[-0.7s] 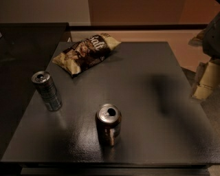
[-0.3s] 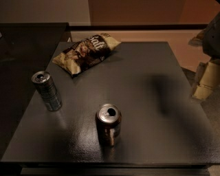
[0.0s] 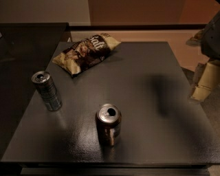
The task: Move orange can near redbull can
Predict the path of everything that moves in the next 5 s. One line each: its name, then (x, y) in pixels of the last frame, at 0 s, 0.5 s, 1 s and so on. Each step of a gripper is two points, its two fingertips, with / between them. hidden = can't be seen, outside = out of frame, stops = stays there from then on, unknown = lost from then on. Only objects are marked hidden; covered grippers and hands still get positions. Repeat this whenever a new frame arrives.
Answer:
orange can: (109, 125) (109, 125) (109, 125) (109, 125) (109, 125) (109, 125) (109, 125) (108, 126) (104, 119) (92, 109) (81, 104)
robot gripper: (187, 43)/(193, 102) (172, 50)/(180, 112) (152, 63)/(163, 125) (135, 76)/(148, 139) (121, 83)/(135, 150) (110, 88)/(125, 157) (102, 90)/(117, 162) (98, 103)/(105, 146) (93, 101)/(97, 133) (81, 91)/(84, 122) (70, 87)/(70, 115)

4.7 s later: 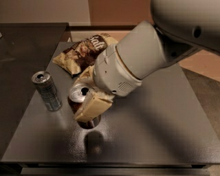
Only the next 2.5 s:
orange can: (84, 106) (79, 103) (73, 99) (70, 97) stops
robot gripper: (73, 89)/(75, 118) (68, 86)/(68, 113) (63, 83)/(61, 108) (60, 81)/(57, 105) (62, 82)/(59, 105) (62, 82)/(59, 105)

